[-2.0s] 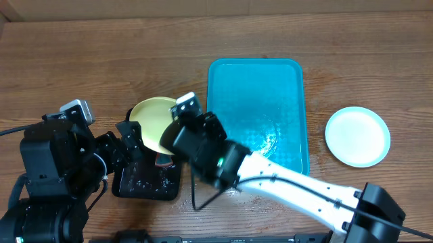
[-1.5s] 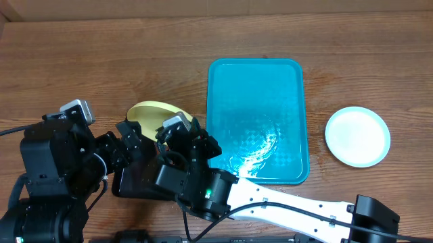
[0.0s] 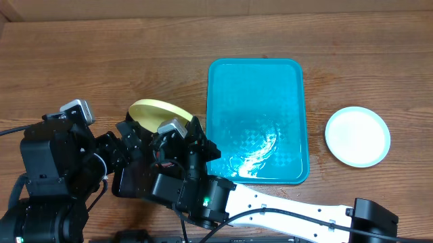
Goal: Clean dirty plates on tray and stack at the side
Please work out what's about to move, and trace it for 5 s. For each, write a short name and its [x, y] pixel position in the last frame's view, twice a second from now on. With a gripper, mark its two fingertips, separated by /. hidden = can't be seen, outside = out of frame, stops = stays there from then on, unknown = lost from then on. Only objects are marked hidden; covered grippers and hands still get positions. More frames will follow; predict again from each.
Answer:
yellow plate: [161, 118] [161, 115] [161, 112] [187, 113] [264, 96] [272, 113] [269, 124] [269, 124] [268, 123] [276, 115] [342, 115]
robot's right gripper: [199, 118]/[200, 118] [202, 116]/[202, 116] [200, 112]/[200, 112] [220, 109]/[220, 109] [307, 102]/[307, 102] [295, 127]/[303, 131] [301, 107]/[315, 112] [309, 112]/[326, 117] [291, 125]/[303, 128] [309, 121]/[310, 121] [377, 141]/[377, 141]

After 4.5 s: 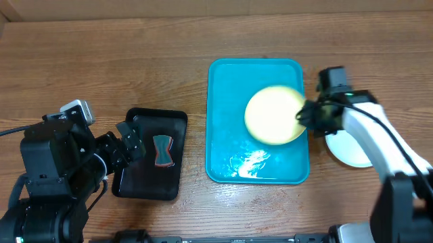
yellow plate: [276, 115] [342, 115] [359, 129] [359, 133] [358, 137] stops
robot's left gripper: [101, 144]/[138, 126] [101, 144]/[138, 126] [101, 144]/[138, 126] [101, 144]/[138, 126] [101, 144]/[138, 126] [101, 144]/[138, 126] [101, 144]/[138, 126] [101, 144]/[138, 126] [101, 144]/[138, 126] [95, 121]/[133, 108] [123, 130]/[161, 134]
robot's right gripper: [309, 121]/[310, 121] [377, 141]/[377, 141] [361, 132]/[372, 144] [286, 110]/[317, 113] [290, 115]/[324, 107] [307, 145]/[345, 134] [300, 144]/[335, 133] stops

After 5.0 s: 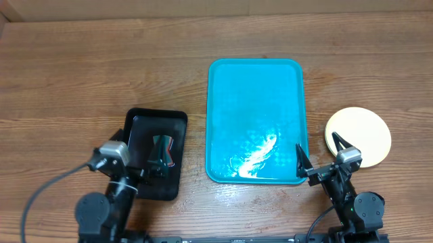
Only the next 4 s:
robot's left gripper: [124, 132]/[161, 136] [133, 139]/[167, 143] stops

